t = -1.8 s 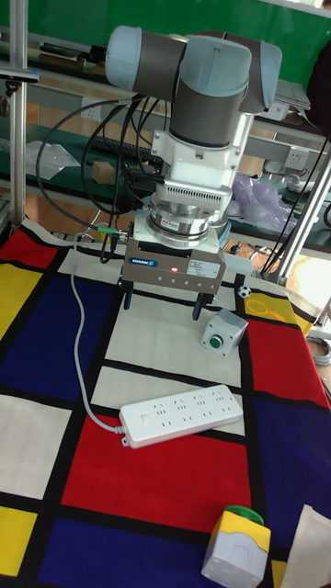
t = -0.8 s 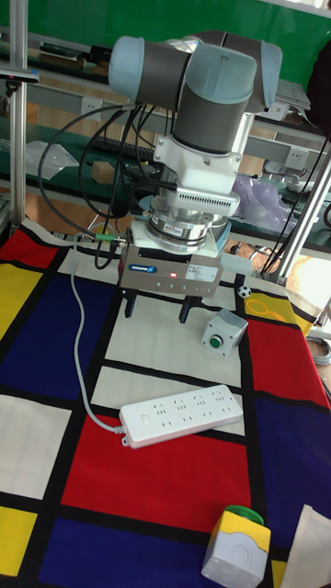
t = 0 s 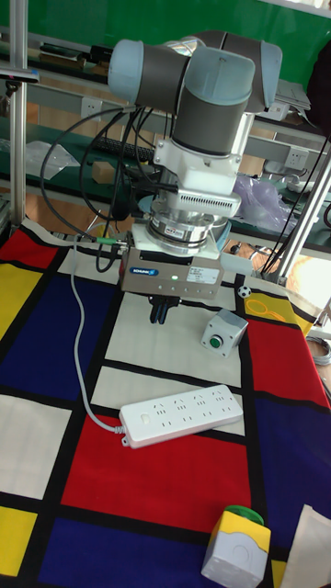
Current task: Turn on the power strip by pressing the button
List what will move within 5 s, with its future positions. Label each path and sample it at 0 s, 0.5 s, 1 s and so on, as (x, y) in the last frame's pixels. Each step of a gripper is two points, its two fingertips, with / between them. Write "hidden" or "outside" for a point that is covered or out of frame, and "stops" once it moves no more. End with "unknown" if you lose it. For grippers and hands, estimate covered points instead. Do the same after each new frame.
robot gripper: (154, 323)/(161, 323) (155, 324)/(162, 324) (156, 324)/(163, 325) (160, 326)/(167, 326) (168, 328)/(176, 329) (177, 331)/(184, 331) (175, 329)/(183, 329) (170, 326)/(178, 326) (165, 322)/(173, 322) (166, 321)/(174, 322) (163, 326)/(171, 326)

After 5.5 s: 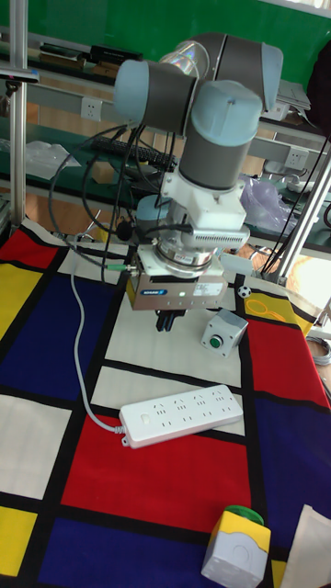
robot gripper: (160, 331)/(168, 331) (145, 355)/(152, 355) (136, 382)/(144, 381) (135, 406)/(142, 405) (132, 419)/(146, 417) (126, 422)/(151, 417) (122, 424)/(151, 418) (118, 426)/(147, 421) (118, 421)/(153, 415) (119, 417)/(158, 408) (117, 417)/(157, 408)

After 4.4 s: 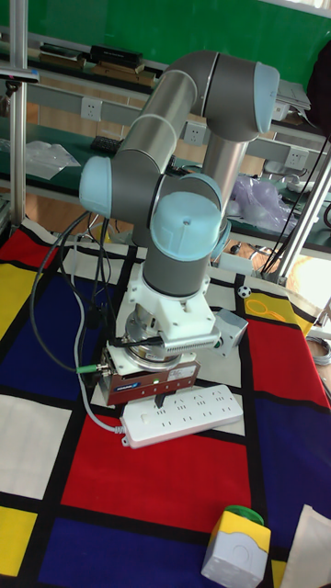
robot gripper: (119, 416)/(158, 408) (118, 417)/(157, 408) (117, 423)/(157, 415) (123, 422)/(159, 415) (130, 421)/(160, 416) (132, 426)/(161, 421) (134, 428)/(162, 424) (136, 429)/(164, 425) (133, 424)/(162, 420) (126, 424)/(155, 420) (117, 424)/(155, 418)

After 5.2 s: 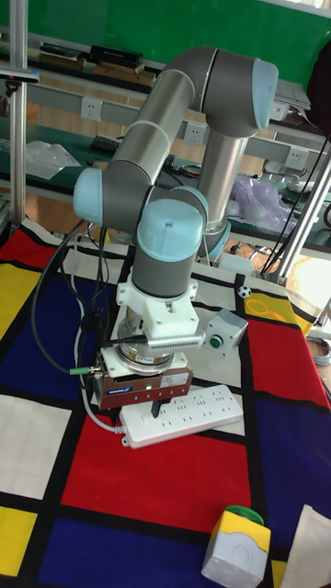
robot gripper: (114, 424)/(155, 417) (108, 419)/(149, 413) (106, 416)/(147, 410) (104, 412)/(145, 406) (105, 421)/(145, 415) (105, 426)/(145, 419) (105, 428)/(145, 421) stops

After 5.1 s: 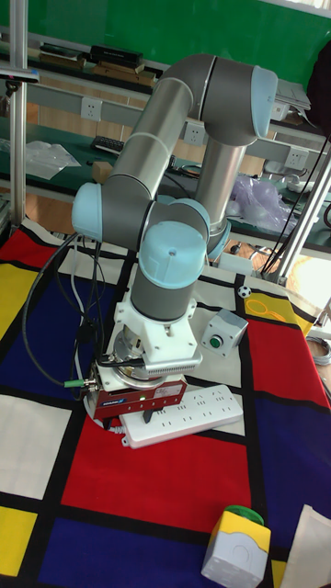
robot gripper: (106, 430)/(146, 423) (106, 430)/(146, 424) (106, 431)/(146, 424) (106, 431)/(146, 424) (106, 431)/(146, 423) (106, 430)/(146, 423) (107, 427)/(147, 419) (109, 421)/(150, 413) (110, 420)/(152, 413) (110, 422)/(152, 415) (112, 424)/(154, 418)

